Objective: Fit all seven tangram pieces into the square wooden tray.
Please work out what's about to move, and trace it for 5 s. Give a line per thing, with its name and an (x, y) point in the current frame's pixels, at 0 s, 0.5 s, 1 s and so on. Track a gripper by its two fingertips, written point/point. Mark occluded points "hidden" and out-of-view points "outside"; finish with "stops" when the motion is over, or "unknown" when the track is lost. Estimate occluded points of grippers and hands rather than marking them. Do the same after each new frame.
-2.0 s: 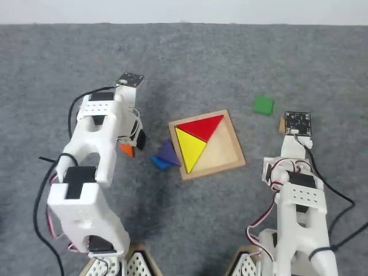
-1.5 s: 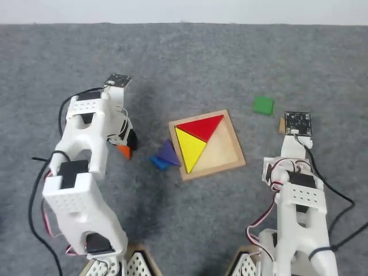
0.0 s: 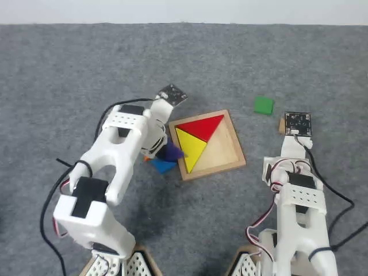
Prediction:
orange parallelogram: (148, 151) (144, 139) (135, 130) (135, 131) (138, 132) (140, 132) (142, 133) (144, 134) (149, 134) (147, 135) (142, 132)
left gripper: (145, 147)/(160, 159) (133, 135)/(145, 147) (118, 116)/(131, 126) (129, 126)/(145, 141) (132, 123)/(147, 135) (132, 119)/(149, 128) (136, 125)/(153, 136) (138, 129)/(155, 140) (145, 132)/(162, 144) (139, 135)/(155, 147) (133, 125)/(148, 136)

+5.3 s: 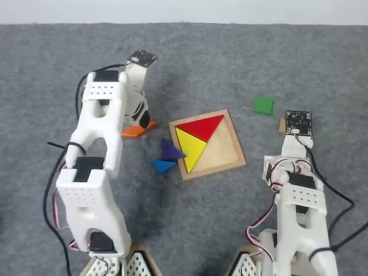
orange parallelogram: (140, 129) (141, 130) (140, 130) (139, 129) (137, 129) (135, 128) (132, 129) (135, 139) (133, 150) (125, 156) (121, 152)
left gripper: (130, 118)/(145, 128) (137, 125)/(152, 137) (134, 126)/(149, 139) (132, 124)/(146, 137) (131, 123)/(145, 136) (130, 122)/(144, 135) (128, 122)/(141, 135) (129, 132)/(141, 145) (127, 142)/(139, 157) (121, 149)/(134, 163) (117, 143)/(131, 156)

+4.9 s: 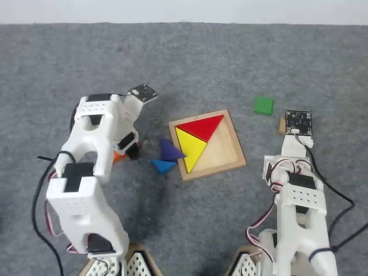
orange parallelogram: (122, 153) (116, 150) (113, 148) (113, 148) (115, 143) (122, 130) (130, 126) (134, 128) (135, 129) (133, 130) (133, 132)
left gripper: (119, 146)/(134, 159) (107, 133)/(120, 145) (104, 140)/(116, 153) (104, 144)/(116, 158) (108, 140)/(121, 152) (115, 128)/(131, 136) (123, 126)/(141, 131) (124, 121)/(141, 126) (123, 118)/(140, 124) (125, 126)/(141, 133) (126, 129)/(141, 138)

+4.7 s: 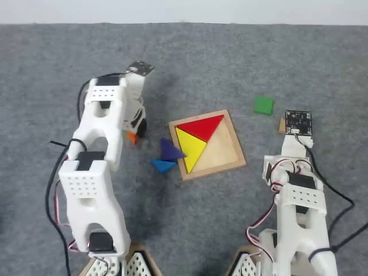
orange parallelogram: (133, 130) (133, 134) (135, 134) (135, 134) (130, 134) (113, 132) (113, 133) (113, 134) (121, 130) (178, 129) (217, 131)
left gripper: (125, 129)/(141, 137) (127, 130)/(141, 139) (116, 124)/(129, 135) (126, 127)/(140, 139) (124, 126)/(138, 137) (106, 121)/(119, 132) (107, 121)/(122, 131) (106, 128)/(121, 139) (114, 128)/(128, 138) (171, 124)/(186, 133) (211, 127)/(228, 130)
right gripper: (273, 176)/(293, 178) (273, 176)/(293, 178) (273, 176)/(293, 178) (273, 176)/(293, 178) (273, 176)/(293, 178) (273, 176)/(293, 178) (273, 176)/(293, 178) (273, 176)/(293, 178) (273, 176)/(293, 178) (277, 176)/(297, 179) (281, 178)/(301, 181)

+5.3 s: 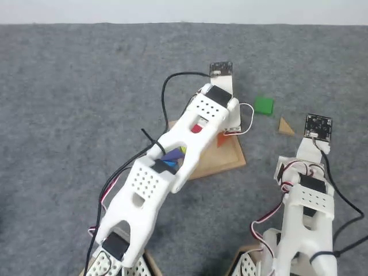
left gripper: (216, 131)/(232, 131) (215, 126)/(235, 125) (169, 133)/(190, 133) (123, 140)/(146, 141) (78, 147)/(101, 148) (83, 156)/(107, 158) (88, 164)/(112, 166) (90, 164)/(114, 167) stops
right gripper: (283, 178)/(303, 182) (283, 178)/(303, 182) (265, 166)/(283, 167) (247, 154)/(264, 152) (228, 141)/(244, 137) (226, 139)/(242, 134) (225, 136)/(240, 131) (223, 133)/(236, 129) (224, 135)/(236, 131) (228, 134)/(239, 130) (243, 124)/(256, 122)

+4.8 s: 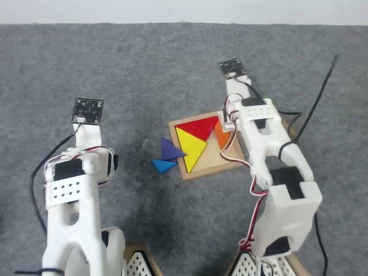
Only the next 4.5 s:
right gripper: (233, 129)/(244, 126) (257, 117)/(274, 114) (273, 118)/(290, 118) (285, 121)/(302, 122) (283, 131)/(299, 126) (279, 133)/(293, 125) (280, 132)/(293, 125) (278, 132)/(291, 127) (275, 132)/(289, 129) (273, 132)/(287, 132)

